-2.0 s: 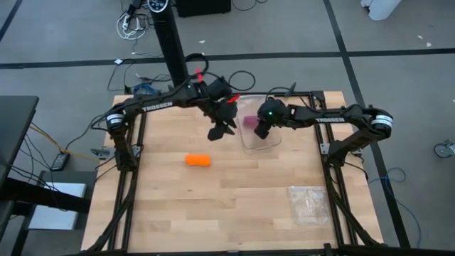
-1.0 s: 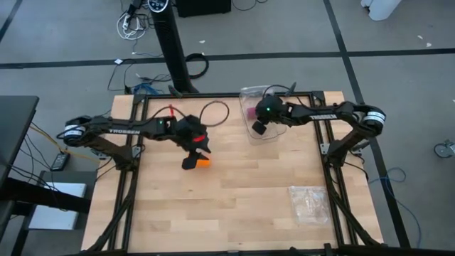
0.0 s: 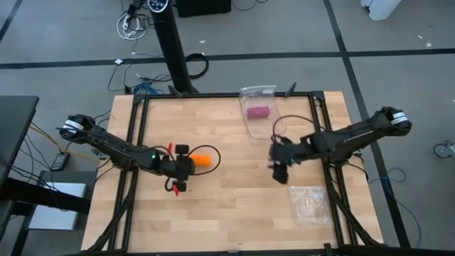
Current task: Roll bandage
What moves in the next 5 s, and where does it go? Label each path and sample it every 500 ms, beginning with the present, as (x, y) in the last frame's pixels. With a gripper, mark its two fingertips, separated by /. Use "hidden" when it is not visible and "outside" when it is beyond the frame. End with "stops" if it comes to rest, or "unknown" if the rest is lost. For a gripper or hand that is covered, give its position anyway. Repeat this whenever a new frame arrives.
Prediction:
empty clear zip bag: (309, 206) (309, 206) (309, 206) (309, 206) (306, 201) (291, 199) (291, 197) (271, 187) (259, 184) (252, 182) (251, 183)
robot's left gripper: (194, 164)/(194, 171) (199, 180)/(198, 185) (201, 175)/(199, 180) (201, 173)/(200, 178) (201, 172)/(201, 177) (200, 171)/(200, 176) (200, 171)/(200, 176) (207, 170)/(207, 175) (223, 175)/(223, 176) (231, 178)/(232, 180) (230, 173)/(230, 177)
robot's right gripper: (267, 167)/(269, 160) (291, 192)/(294, 186) (292, 203)/(295, 198) (287, 199)/(292, 192) (283, 193)/(286, 190) (299, 184)/(301, 180) (319, 200)/(319, 200) (290, 187)/(290, 186) (280, 183)/(280, 183) (268, 175)/(268, 175) (267, 177)/(267, 176)

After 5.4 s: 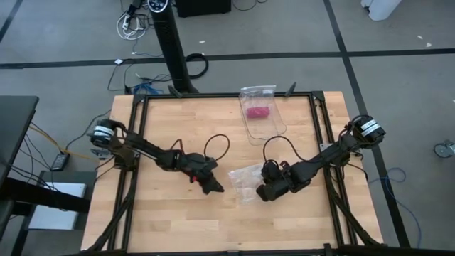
robot's left gripper: (222, 188)/(224, 191) (221, 183)/(224, 186) (223, 183)/(226, 186) (223, 176)/(226, 179) (223, 176)/(227, 179) (225, 176)/(228, 179) (223, 175)/(227, 179) (225, 175)/(228, 179) (225, 175)/(229, 178) (228, 175)/(229, 175) (231, 170)/(231, 170)
robot's right gripper: (264, 179)/(264, 179) (261, 179)/(261, 178) (252, 181)/(252, 181) (250, 181)/(251, 181) (252, 180)/(252, 180) (247, 182)/(247, 181) (248, 181)/(248, 181) (265, 175)/(265, 175) (257, 178)/(257, 178) (257, 182)/(257, 181) (257, 183)/(258, 181)

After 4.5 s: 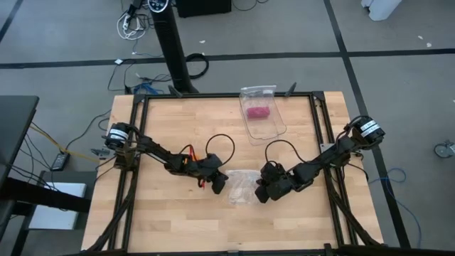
empty clear zip bag: (242, 187) (243, 182) (236, 174) (229, 173) (227, 174) (231, 173) (235, 173) (238, 176) (244, 179) stops
robot's left gripper: (228, 175)/(229, 175) (231, 170)/(231, 170) (222, 158)/(222, 158) (214, 161)/(214, 161) (213, 163)/(213, 164) (215, 163)/(215, 163) (222, 165)/(222, 165) (208, 166)/(208, 167) (212, 159)/(212, 168) (214, 162)/(214, 172) (213, 165)/(212, 176)
robot's right gripper: (257, 182)/(257, 181) (257, 183)/(258, 181) (255, 182)/(257, 177) (248, 177)/(250, 172) (245, 172)/(248, 168) (246, 172)/(246, 171) (248, 166)/(248, 166) (252, 168)/(252, 168) (251, 168)/(251, 167) (241, 169)/(242, 163) (247, 163)/(247, 158)

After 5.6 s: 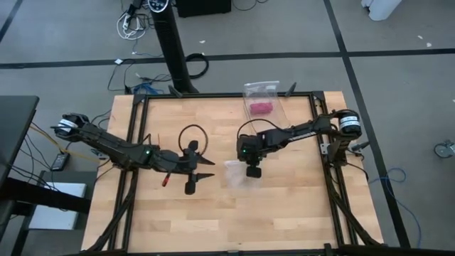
empty clear zip bag: (242, 175) (238, 176) (234, 178) (232, 178) (232, 177) (234, 179) (237, 184) (239, 186) (239, 183) (235, 180) (235, 179)
robot's left gripper: (215, 164)/(214, 175) (204, 160)/(203, 169) (212, 161)/(211, 169) (213, 159)/(213, 167) (217, 161)/(217, 166) (217, 165)/(217, 166) (216, 168)/(216, 169) (216, 169)/(216, 169) (216, 168)/(216, 169) (217, 169)/(216, 174) (221, 175)/(220, 185)
robot's right gripper: (247, 162)/(247, 162) (245, 159)/(245, 159) (241, 160)/(241, 160) (239, 161)/(239, 161) (238, 162)/(238, 162) (239, 165)/(239, 164) (250, 202)/(249, 193) (248, 204)/(247, 199) (246, 198)/(246, 198) (244, 184)/(244, 184) (243, 174)/(243, 174)

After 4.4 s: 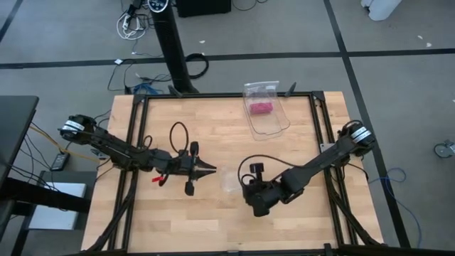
robot's left gripper: (216, 168)/(216, 171) (221, 174)/(220, 184) (221, 170)/(221, 177) (221, 173)/(221, 174) (220, 172)/(220, 172) stops
robot's right gripper: (245, 187)/(245, 187) (243, 174)/(243, 174) (241, 173)/(241, 173) (237, 175)/(237, 173) (223, 172)/(224, 167) (221, 173)/(222, 167) (221, 171)/(222, 166) (222, 169)/(222, 168) (228, 171)/(228, 171) (228, 175)/(229, 171) (221, 170)/(222, 163)

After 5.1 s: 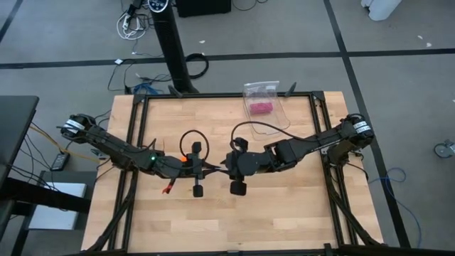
empty clear zip bag: (234, 175) (234, 175) (234, 175) (234, 176) (234, 177) (235, 177) (245, 179) (237, 178) (237, 177) (237, 174) (240, 172)
robot's left gripper: (221, 169)/(221, 169) (222, 168)/(222, 168) (222, 168)/(222, 168) (221, 168)/(221, 168) (221, 168)/(221, 168) (221, 168)/(221, 168) (232, 172)/(232, 172) (224, 170)/(224, 170) (222, 169)/(222, 169) (223, 167)/(223, 167) (226, 164)/(226, 164)
robot's right gripper: (220, 170)/(221, 163) (221, 170)/(221, 166) (223, 170)/(224, 169) (234, 174)/(234, 173) (246, 177)/(246, 176) (254, 179)/(254, 177) (262, 188)/(263, 180) (254, 190)/(256, 183) (233, 174)/(233, 173) (236, 167)/(236, 167) (236, 168)/(236, 167)

